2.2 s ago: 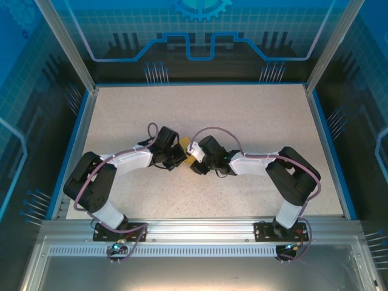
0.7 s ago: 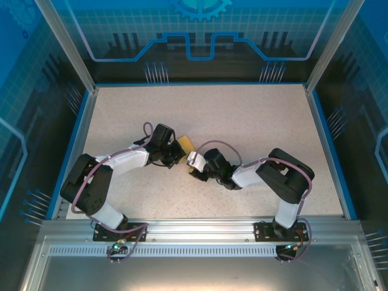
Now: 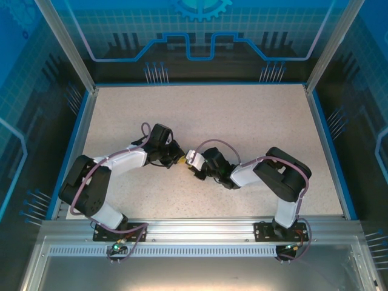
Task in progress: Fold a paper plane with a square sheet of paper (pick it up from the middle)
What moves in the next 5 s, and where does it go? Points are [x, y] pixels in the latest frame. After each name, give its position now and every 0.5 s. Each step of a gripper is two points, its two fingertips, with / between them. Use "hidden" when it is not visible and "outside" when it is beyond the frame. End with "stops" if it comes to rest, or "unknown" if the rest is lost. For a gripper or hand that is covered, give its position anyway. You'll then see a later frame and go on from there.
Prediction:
yellow folded paper: [185, 160] [178, 159] [168, 158] [164, 160] [170, 157] [182, 149] [190, 144] [183, 152] [180, 151] stops
robot's left gripper: [183, 157]/[183, 156] [173, 154]/[179, 147] [153, 160]/[158, 153] [153, 166]/[157, 162] [154, 163]/[158, 157] [154, 158]/[160, 152] [169, 159]/[174, 154] [172, 157]/[175, 155] [172, 156]/[175, 154] stops
robot's right gripper: [190, 164]/[190, 163] [189, 164]/[189, 164] [179, 158]/[179, 158] [175, 165]/[175, 165] [173, 166]/[173, 166] [190, 152]/[190, 152] [196, 152]/[196, 152] [189, 161]/[189, 161] [187, 158]/[187, 158] stops

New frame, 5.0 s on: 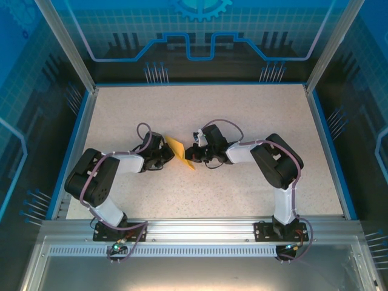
robot's left gripper: [171, 155]/[172, 154] [172, 151]/[173, 150] [172, 151]/[172, 151] [174, 150]/[174, 150] [176, 150]/[176, 149] [176, 149]/[177, 149] [176, 150]/[177, 149] [171, 146]/[171, 146] stops

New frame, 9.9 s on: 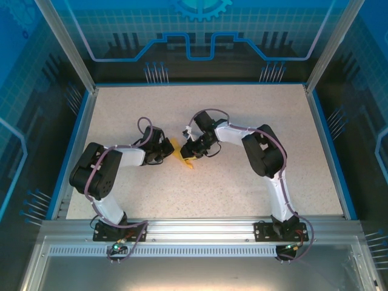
robot's left gripper: [171, 150]/[171, 149] [171, 149]/[171, 149] [171, 150]/[171, 149] [171, 149]/[171, 149] [171, 149]/[171, 149] [171, 149]/[171, 149] [170, 149]/[172, 148] [178, 151]/[180, 150] [176, 152]/[178, 151] [178, 155]/[179, 154] [181, 159]/[182, 159]
robot's right gripper: [181, 159]/[185, 159] [181, 161]/[186, 160] [184, 164]/[188, 163] [187, 164]/[187, 164] [187, 164]/[190, 163] [188, 165]/[189, 164] [190, 164]/[190, 164] [189, 167]/[189, 167] stops

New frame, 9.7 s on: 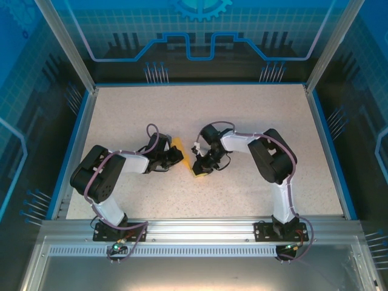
robot's left gripper: [181, 158]/[182, 157] [181, 158]/[182, 157] [180, 157]/[182, 156] [180, 145]/[182, 144] [181, 153]/[183, 152] [182, 153]/[184, 152] [176, 145]/[178, 144] [174, 139]/[176, 138] [168, 134]/[171, 132] [159, 135]/[168, 129] [174, 156]/[185, 150]
robot's right gripper: [194, 176]/[196, 176] [185, 162]/[186, 162] [187, 167]/[188, 167] [187, 167]/[188, 167] [188, 168]/[188, 168] [188, 168]/[189, 169] [189, 170]/[190, 170] [191, 171]/[191, 171] [192, 172]/[193, 172] [194, 139]/[205, 139] [205, 142]/[222, 143]

